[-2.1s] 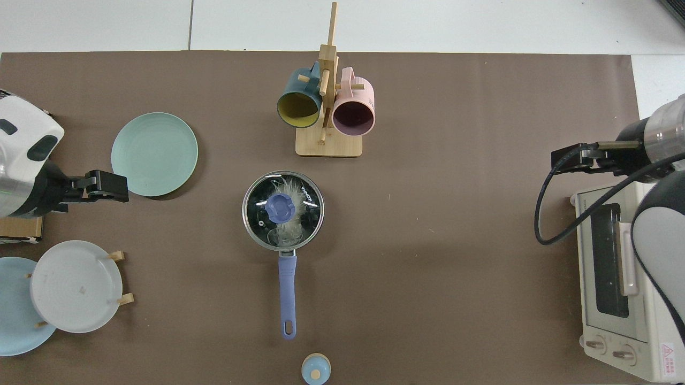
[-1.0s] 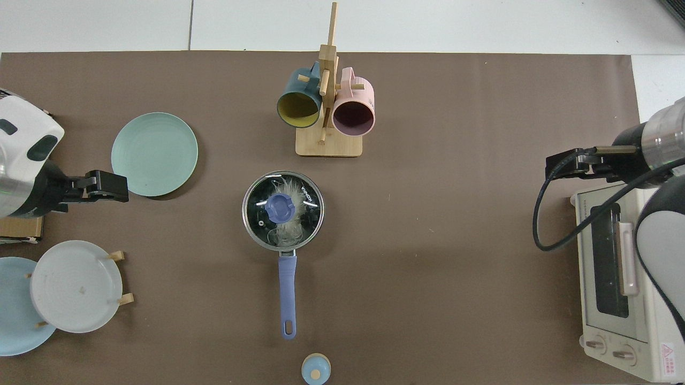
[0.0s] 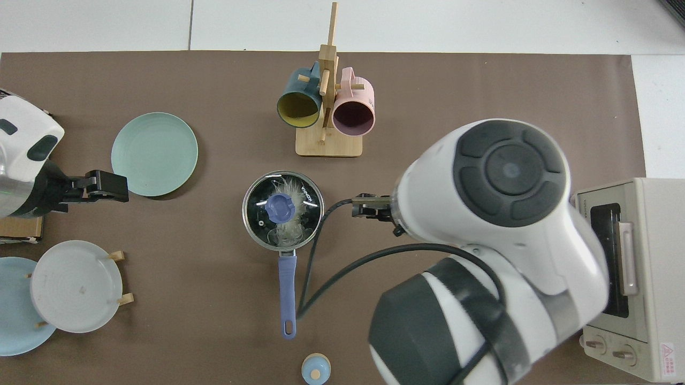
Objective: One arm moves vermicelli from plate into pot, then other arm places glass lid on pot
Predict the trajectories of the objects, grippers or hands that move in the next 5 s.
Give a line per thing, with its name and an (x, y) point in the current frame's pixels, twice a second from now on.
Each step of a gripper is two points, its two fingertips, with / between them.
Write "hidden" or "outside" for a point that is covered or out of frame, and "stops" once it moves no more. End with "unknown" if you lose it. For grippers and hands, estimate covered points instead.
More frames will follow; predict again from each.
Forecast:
glass lid with blue knob: (284, 211) (284, 211) (284, 211) (284, 211) (284, 211) (284, 210) (285, 209) (287, 207) (313, 199) (412, 178) (447, 151)
robot's left gripper: (123, 196)/(65, 206) (123, 196)/(65, 206) (123, 196)/(65, 206) (123, 196)/(65, 206) (123, 196)/(65, 206) (123, 196)/(65, 206) (123, 196)/(65, 206) (123, 196)/(65, 206) (123, 196)/(65, 206) (138, 191)/(81, 190) (239, 194)/(193, 188)
robot's right gripper: (421, 215)/(367, 210) (345, 208)/(295, 202) (308, 212)/(263, 211) (301, 205)/(258, 205) (305, 206)/(264, 206) (304, 207)/(266, 208) (297, 209)/(278, 209) (301, 208)/(281, 209) (331, 201)/(309, 200) (432, 180)/(411, 180) (461, 157)/(442, 156)

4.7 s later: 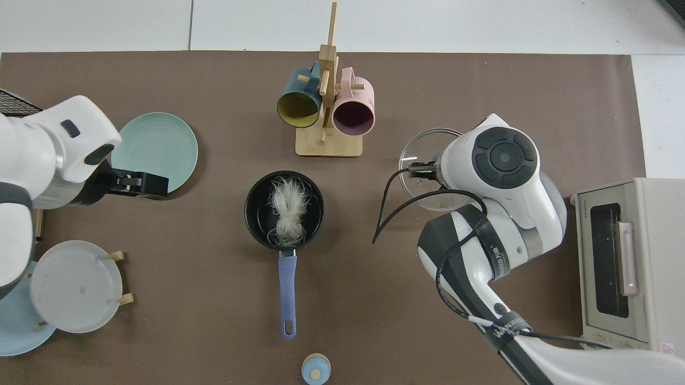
glass lid with blue knob: (441, 170) (450, 140) (448, 133) (446, 127) (447, 128) (448, 128) (450, 129) (455, 129) (460, 130) stops
white vermicelli bundle: (287, 210) (287, 210) (287, 210) (287, 210) (287, 211) (287, 212) (287, 211) (258, 204) (205, 181) (184, 171) (187, 172)
robot's left gripper: (163, 190)/(108, 186) (258, 195)/(216, 189) (294, 204)/(254, 200) (305, 216)/(268, 212) (301, 224)/(278, 221) (297, 223)/(282, 222) (297, 223)/(281, 221) (275, 214)/(258, 212) (205, 188)/(185, 188) (192, 184)/(172, 185) (192, 184)/(172, 184)
robot's right gripper: (454, 172)/(434, 171) (463, 144)/(445, 143) (460, 132)/(442, 130) (461, 131)/(444, 129) (461, 132)/(444, 130) (462, 132)/(445, 131) (463, 133)/(445, 131) (466, 132)/(448, 130) (474, 134)/(457, 132) (475, 133)/(457, 131) (483, 130)/(447, 127)

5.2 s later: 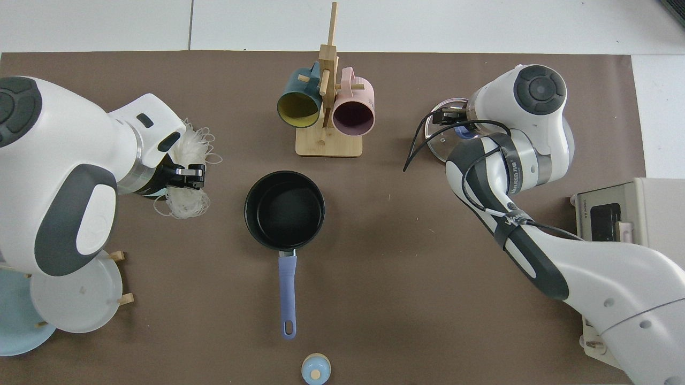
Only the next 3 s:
white vermicelli bundle: (189, 172) (214, 172) (265, 200) (189, 155) (141, 139) (152, 143) (154, 145)
robot's left gripper: (197, 184)/(176, 185) (256, 193)/(238, 193) (276, 211)/(259, 211) (201, 169)/(183, 170) (148, 148)/(132, 149) (156, 151)/(115, 152) (99, 172)/(45, 179)
robot's right gripper: (484, 123)/(446, 121) (538, 133)/(487, 132) (589, 165)/(533, 163) (613, 173)/(555, 169) (600, 174)/(544, 171) (601, 171)/(544, 168) (603, 169)/(546, 165)

